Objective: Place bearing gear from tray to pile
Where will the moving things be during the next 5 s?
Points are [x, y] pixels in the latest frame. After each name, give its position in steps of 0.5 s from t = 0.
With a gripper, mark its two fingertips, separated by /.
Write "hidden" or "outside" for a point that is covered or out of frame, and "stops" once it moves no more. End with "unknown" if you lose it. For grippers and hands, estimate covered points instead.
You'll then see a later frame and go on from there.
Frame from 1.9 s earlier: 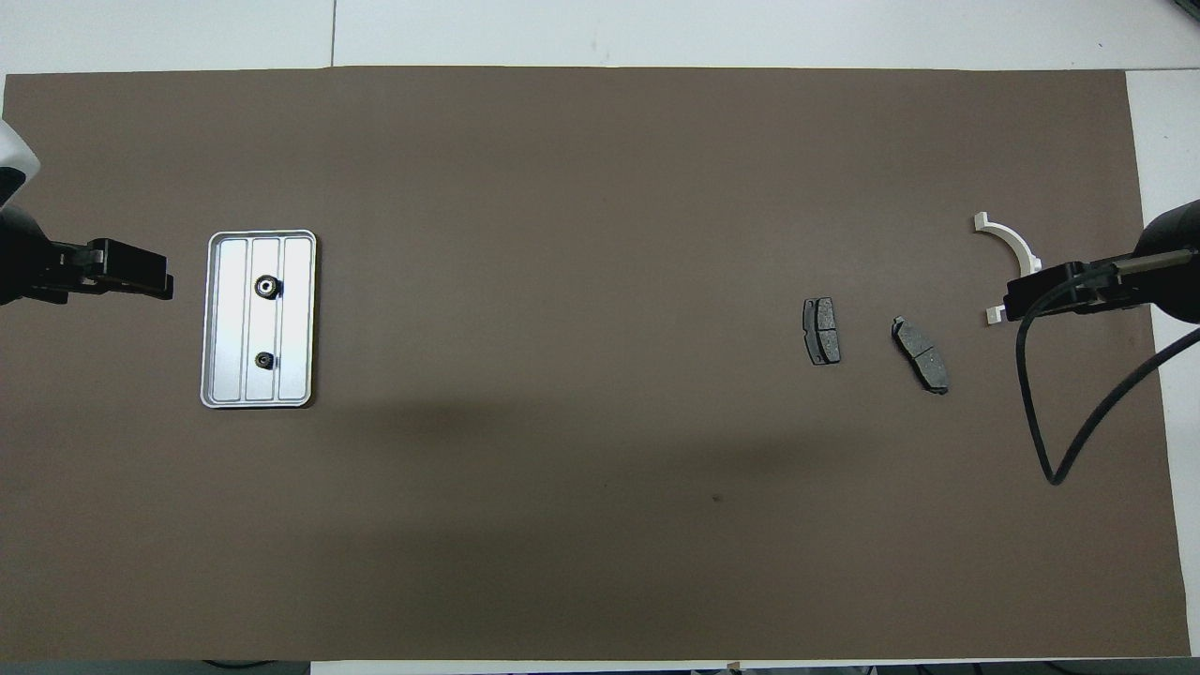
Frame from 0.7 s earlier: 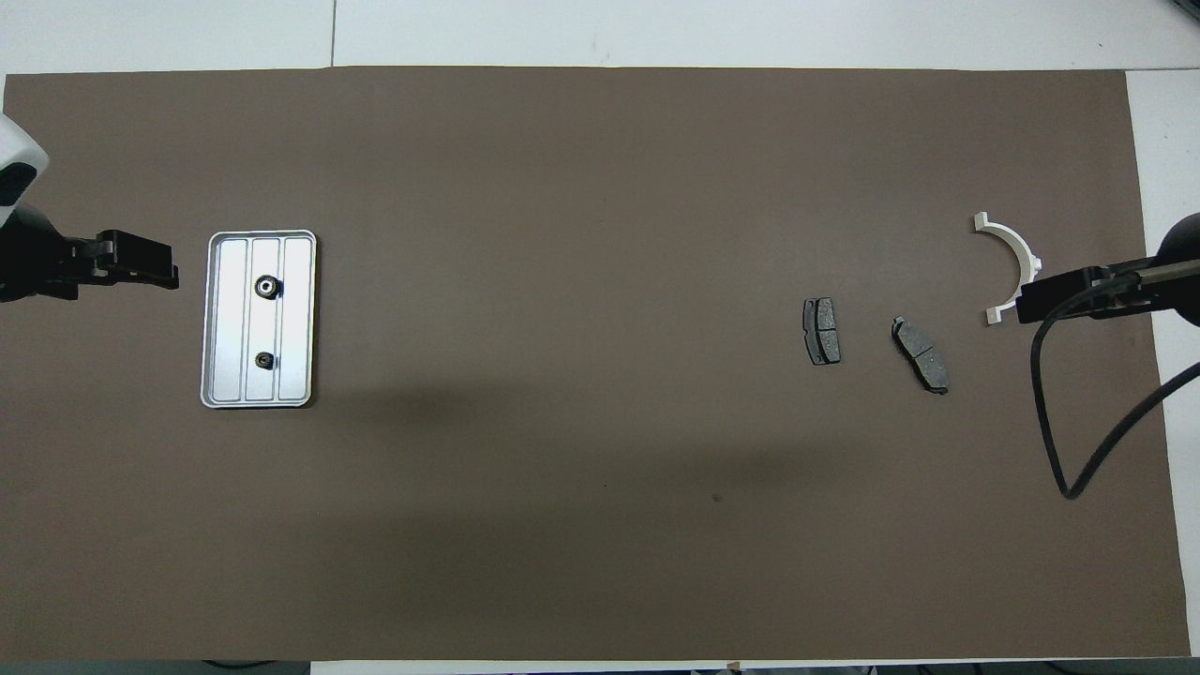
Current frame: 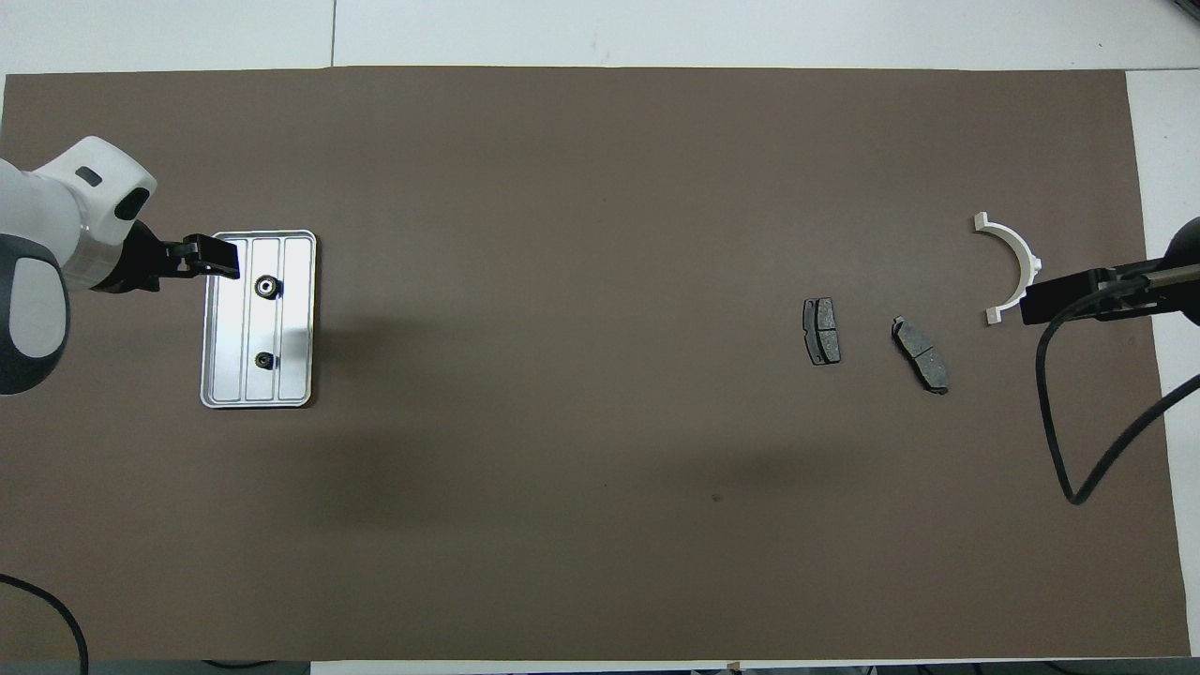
larger black bearing gear: [268, 287] [268, 287] [268, 287] [268, 287] [375, 258] hidden hidden [534, 319] [534, 319] [534, 319] hidden
robot's left gripper: [251, 280]/[181, 291] [276, 281]/[223, 291] [281, 281]/[236, 289] [275, 283]/[248, 288] [375, 258]/[350, 266] [542, 296]/[520, 307] [543, 310]/[520, 321] [422, 284]/[353, 303] [274, 332]/[214, 336] [284, 357]/[235, 361] [279, 362]/[237, 366]
robot's right gripper: [1144, 298]/[1033, 310] [1143, 298]/[1032, 310] [1143, 298]/[1032, 310] [1143, 298]/[1032, 310] [1143, 298]/[1032, 310] [1143, 298]/[1032, 310] [1143, 299]/[1031, 310] [1125, 304]/[1015, 316] [879, 352]/[778, 339] [681, 360]/[604, 331] [594, 350]/[528, 324]

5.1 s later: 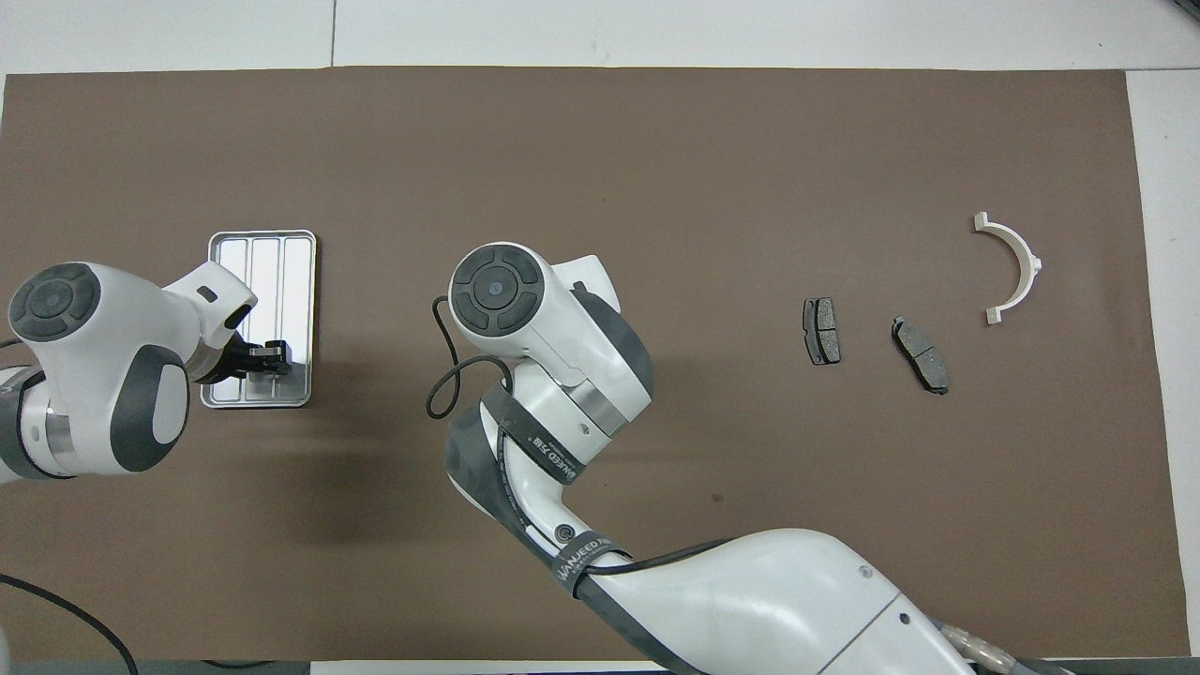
robot's left gripper: [280, 363]/[238, 367] [276, 363]/[248, 366] [273, 352]/[256, 354] [343, 323]/[326, 328] [380, 325]/[363, 331] [450, 319]/[434, 326] [527, 334]/[512, 340] [534, 326]/[502, 341] [367, 278]/[298, 304] [209, 293]/[133, 307] [192, 296]/[116, 309]
robot's right gripper: [582, 350]/[518, 326] [567, 335]/[507, 311] [568, 335]/[515, 314] [552, 321]/[528, 312] [568, 318]/[546, 310] [734, 214]/[706, 213] [869, 186]/[843, 190] [876, 202]/[853, 206] [885, 196]/[834, 207] [779, 239]/[706, 236] [604, 324]/[538, 300]

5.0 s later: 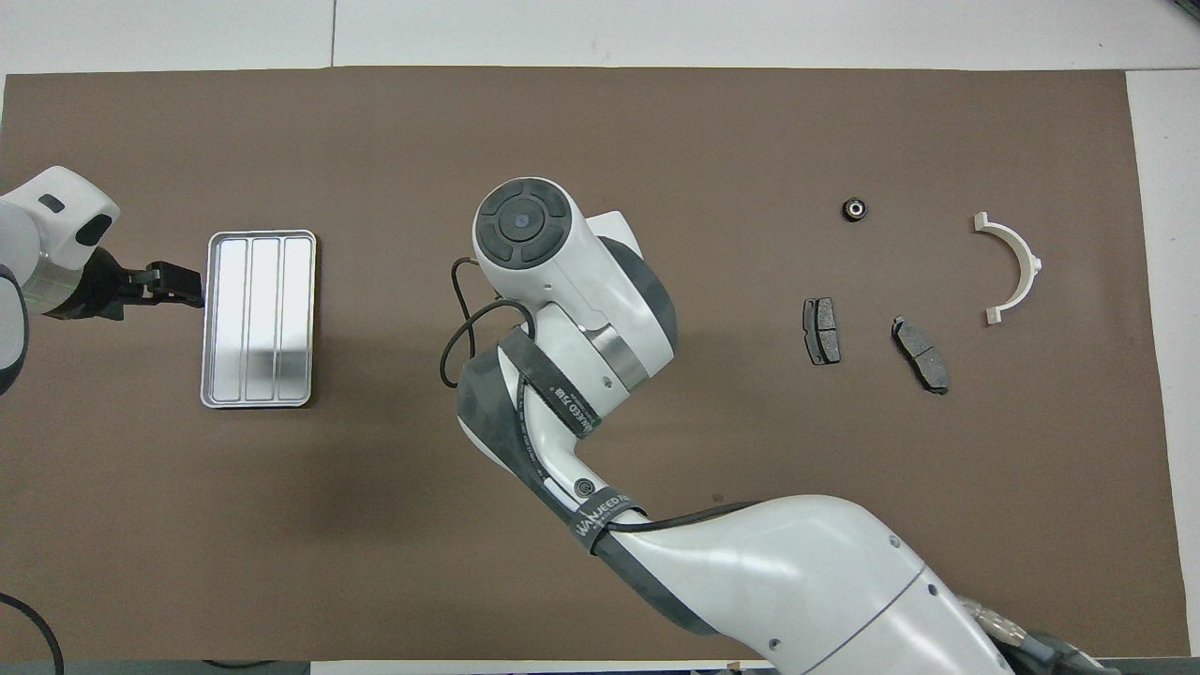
robot's left gripper: [192, 296]/[116, 309] [187, 302]/[110, 314] [113, 343]/[18, 358] [79, 344]/outside [68, 338]/outside [48, 323]/outside [73, 298]/outside [68, 297]/outside [94, 296]/outside [99, 303]/outside [132, 298]/[28, 304]
robot's right gripper: [600, 324]/[535, 300] [555, 337]/[494, 315] [549, 338]/[500, 320] [540, 335]/[509, 323] [525, 338]/[510, 332] [550, 318]/[535, 313] [756, 186]/[739, 187] [766, 210]/[750, 212] [785, 211]/[770, 213] [798, 207]/[751, 214] [840, 180]/[772, 188]

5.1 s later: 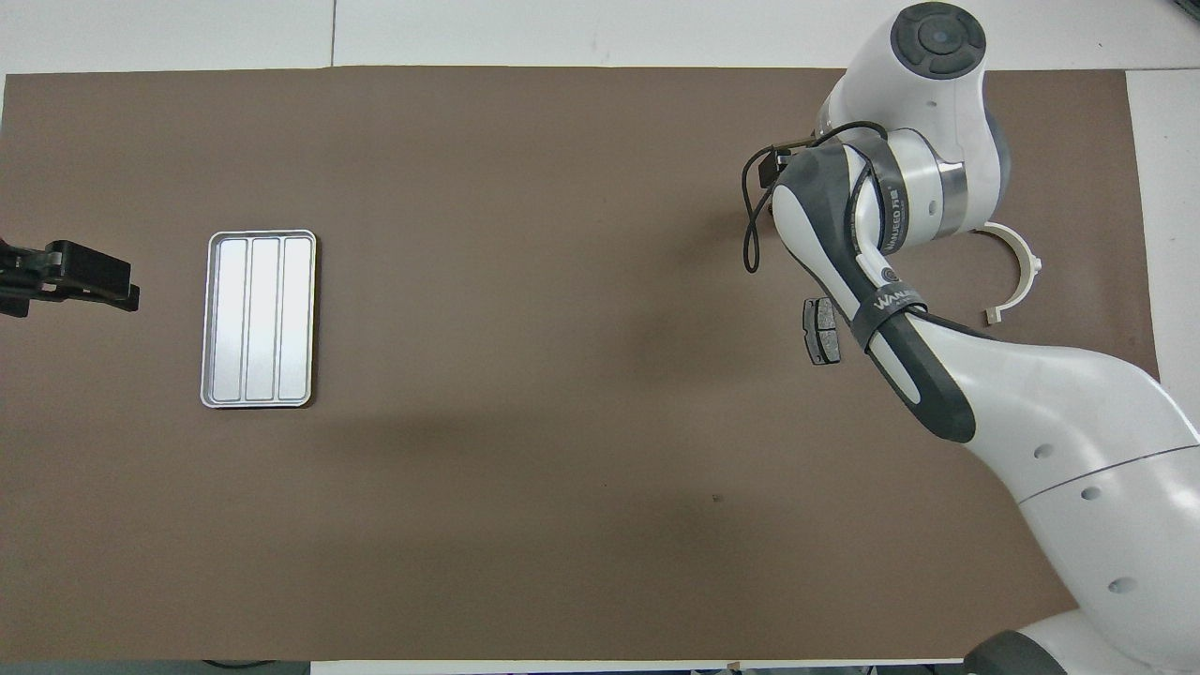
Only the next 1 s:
robot's right gripper: [847, 177]/[779, 185] [903, 175]/[829, 176] [1017, 242]/[926, 241]

